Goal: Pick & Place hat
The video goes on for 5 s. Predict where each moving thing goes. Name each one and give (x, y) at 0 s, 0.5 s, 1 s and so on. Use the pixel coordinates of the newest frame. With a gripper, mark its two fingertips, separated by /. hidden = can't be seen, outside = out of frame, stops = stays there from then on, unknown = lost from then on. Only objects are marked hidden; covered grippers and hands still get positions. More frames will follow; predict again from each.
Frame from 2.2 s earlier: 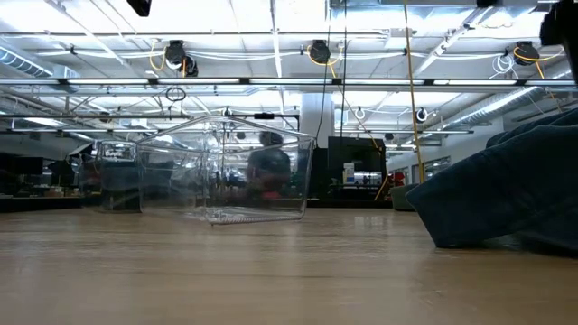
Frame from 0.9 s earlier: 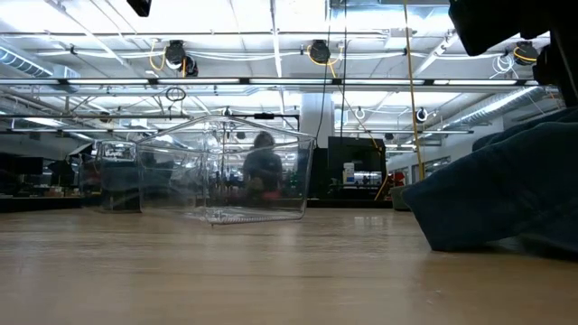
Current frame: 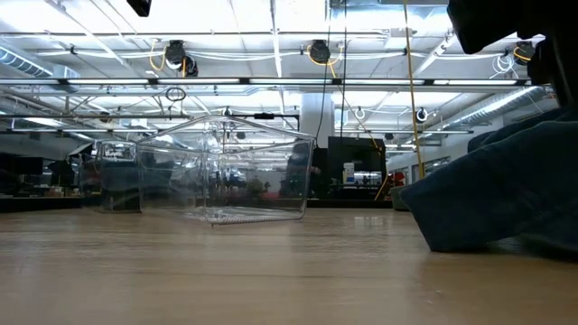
dark blue baseball cap: (509, 188) (509, 188) (509, 188) (508, 188) (508, 188) (508, 188) (506, 186) (502, 185) (460, 159) (321, 94) (245, 58)
robot's right gripper: outside (570, 116)/(569, 131) (571, 118)/(569, 130) (571, 120)/(569, 129) (571, 123)/(570, 126) (570, 124)/(570, 125) (568, 125)/(568, 125) (545, 124)/(545, 124) (477, 83)/(477, 83) (352, 29)/(352, 29) outside

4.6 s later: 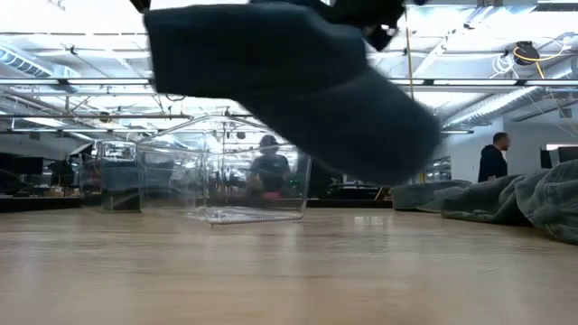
dark blue baseball cap: (294, 81) (233, 52) (239, 29) (247, 30) (252, 31) (245, 29) (238, 27) stops
robot's right gripper: (328, 22)/(328, 22) outside outside outside outside outside outside outside outside stops

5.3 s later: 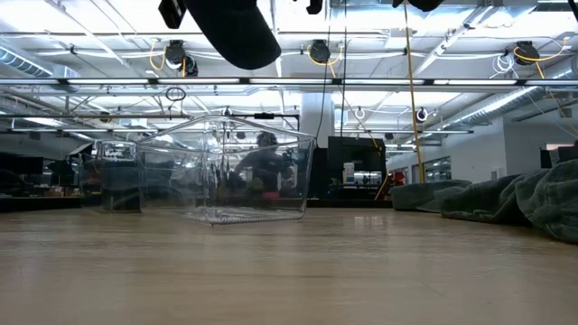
dark blue baseball cap: (234, 29) (234, 29) (235, 29) (209, 35) (182, 41) (142, 77) (158, 95) (149, 116) (139, 137) (129, 147) (131, 162)
robot's left gripper: outside outside outside outside outside (166, 52)/(166, 52) (159, 65)/(159, 65) (155, 80)/(154, 80) (144, 115)/(143, 115) (133, 121)/(131, 122) (127, 110)/(123, 122)
robot's right gripper: outside outside outside outside outside outside outside/(254, 3) outside/(254, 3) outside/(254, 5) stops

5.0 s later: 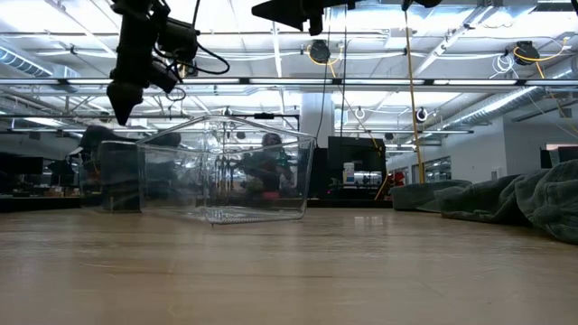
olive green baseball cap: (433, 196) (433, 196) (433, 196) (433, 196) (433, 196) (433, 196) (433, 196) (433, 196) (432, 198) (436, 198) (441, 179)
robot's left gripper: (127, 110)/(123, 122) (137, 118)/(132, 122) (180, 30)/(167, 7) outside stops
robot's right gripper: outside/(254, 9) outside outside (401, 83)/(417, 86) (413, 140)/(432, 138) (414, 170)/(430, 165) (419, 171)/(437, 165) (435, 184)/(452, 177) (436, 201)/(453, 196) (440, 199)/(448, 197) (438, 180)/(438, 180)

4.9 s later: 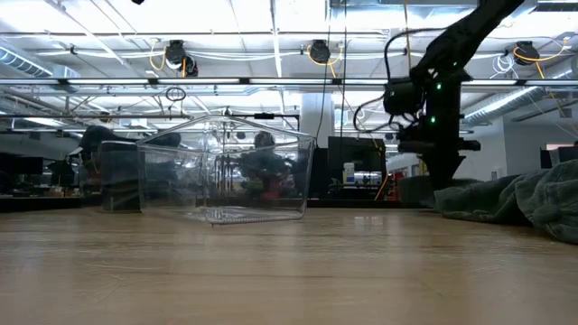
olive green baseball cap: (440, 192) (448, 125) (401, 102) (386, 72) (369, 54) (350, 53) (333, 52) (323, 52) (321, 53) (300, 51) (255, 44)
robot's left gripper: outside outside outside (205, 2)/outside (267, 24)/outside (308, 29)/outside (315, 28)/outside (314, 30)/outside (314, 12)/(314, 8) outside outside
robot's right gripper: (442, 190)/(442, 190) (431, 121)/(431, 121) (397, 95)/(397, 95) (383, 52)/(383, 52) (363, 52)/(363, 52) (347, 52)/(347, 52) (328, 50)/(328, 50) (317, 49)/(317, 49) (317, 51)/(317, 51) (313, 43)/(320, 42) (339, 18)/(361, 20)

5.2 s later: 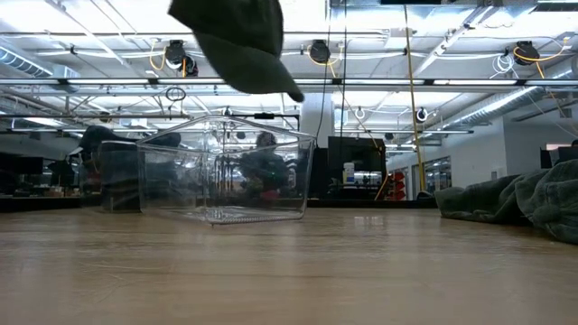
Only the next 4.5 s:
olive green baseball cap: (237, 41) (185, 18) (187, 40) (186, 44) (193, 61) (200, 78) (198, 93) (206, 82) (216, 97) (214, 117)
robot's left gripper: outside outside outside outside outside (232, 12)/(231, 10) (225, 30)/(224, 28) (236, 17)/(236, 15) (245, 33)/(245, 31) (239, 49)/(240, 47)
robot's right gripper: outside/(380, 3) outside/(409, 2) stops

